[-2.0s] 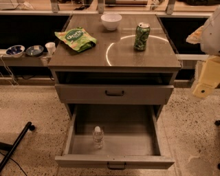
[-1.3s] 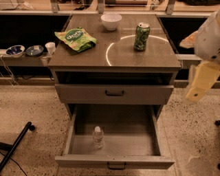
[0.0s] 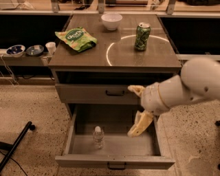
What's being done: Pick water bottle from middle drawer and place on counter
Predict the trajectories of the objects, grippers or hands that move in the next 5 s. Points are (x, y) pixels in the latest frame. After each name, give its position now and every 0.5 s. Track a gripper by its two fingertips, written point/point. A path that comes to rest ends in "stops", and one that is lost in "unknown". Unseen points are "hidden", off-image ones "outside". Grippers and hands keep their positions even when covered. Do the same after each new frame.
clear plastic water bottle: (98, 137) (98, 137) (98, 137) (98, 137) (98, 137) (98, 137) (98, 137) (98, 137) (101, 131) (105, 120) (106, 114)
robot gripper with yellow fingers: (128, 88)/(129, 135) (121, 96)/(119, 138) (114, 102)/(111, 141) (108, 108)/(104, 145) (102, 113)/(98, 149) (98, 117)/(92, 149) (94, 120)/(88, 146) (92, 125)/(90, 140) (95, 120)/(94, 131) (100, 109)/(100, 121) (100, 103)/(101, 116)

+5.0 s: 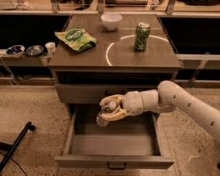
clear plastic water bottle: (106, 114) (108, 108) (113, 90) (136, 73) (153, 65) (154, 54) (155, 42) (165, 31) (166, 36) (165, 41) (166, 41)
robot gripper with yellow fingers: (100, 103)/(101, 116) (102, 97)/(103, 110) (107, 78)/(110, 92) (130, 58)/(132, 71) (148, 49)/(150, 59) (149, 38)/(149, 47) (150, 27)/(148, 36) (159, 16)/(157, 23) (161, 21)/(158, 26) (162, 26)/(157, 32) (163, 26)/(155, 33)

